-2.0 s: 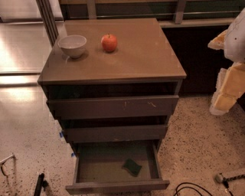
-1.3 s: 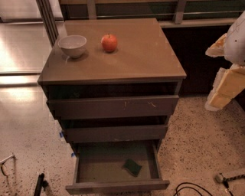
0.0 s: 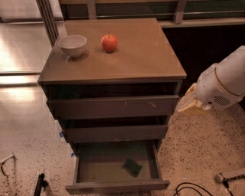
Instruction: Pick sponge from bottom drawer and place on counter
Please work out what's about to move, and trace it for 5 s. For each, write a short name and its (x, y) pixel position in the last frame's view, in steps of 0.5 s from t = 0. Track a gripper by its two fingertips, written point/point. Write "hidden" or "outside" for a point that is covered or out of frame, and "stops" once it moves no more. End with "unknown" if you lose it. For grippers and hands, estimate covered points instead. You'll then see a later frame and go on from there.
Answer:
robot gripper: (177, 108)/(178, 111) (171, 121)/(172, 125) (156, 138)/(156, 142) (145, 147)/(145, 151) (144, 147)/(144, 151) (137, 147)/(137, 151) (134, 150)/(132, 154) (134, 152)/(133, 156) (135, 157)/(134, 161) (135, 162)/(134, 166) (135, 163)/(133, 168)

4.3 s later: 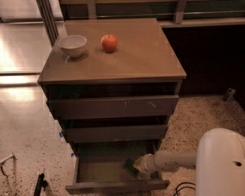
green and yellow sponge: (132, 168) (133, 168) (133, 168) (133, 168) (133, 168) (132, 168) (132, 167) (133, 166) (133, 166) (133, 163) (132, 156)
robot gripper: (135, 162)/(134, 166) (135, 163)/(133, 167) (135, 164)/(133, 169) (135, 163)/(132, 171) (134, 161)/(129, 174) (134, 159)/(127, 176) (134, 158)/(127, 174) (134, 159)/(128, 172) (134, 159)/(129, 171) (134, 156)/(129, 168) (131, 148)/(127, 160)

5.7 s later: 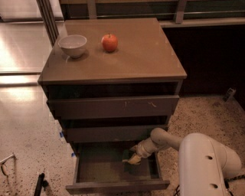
green and yellow sponge: (132, 157) (135, 158) (136, 153) (136, 145) (136, 135) (136, 125) (135, 122) (136, 111) (137, 95) (138, 82) (137, 74)
robot gripper: (130, 149)/(128, 162) (132, 150)/(131, 163) (134, 145)/(132, 159) (133, 137)/(132, 151) (133, 126)/(132, 142) (132, 116)/(131, 133) (131, 112)/(131, 130) (131, 101)/(131, 118) (132, 85)/(132, 102) (133, 72)/(133, 89) (133, 65)/(132, 80)

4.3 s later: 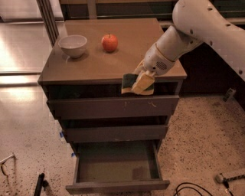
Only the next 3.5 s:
green and yellow sponge: (138, 85) (137, 77) (136, 69) (136, 64) (135, 65) stops
robot gripper: (133, 74)/(133, 92) (133, 68)/(132, 83) (133, 61)/(131, 75) (133, 57)/(131, 69) (132, 57)/(130, 70) (132, 58)/(130, 71) stops

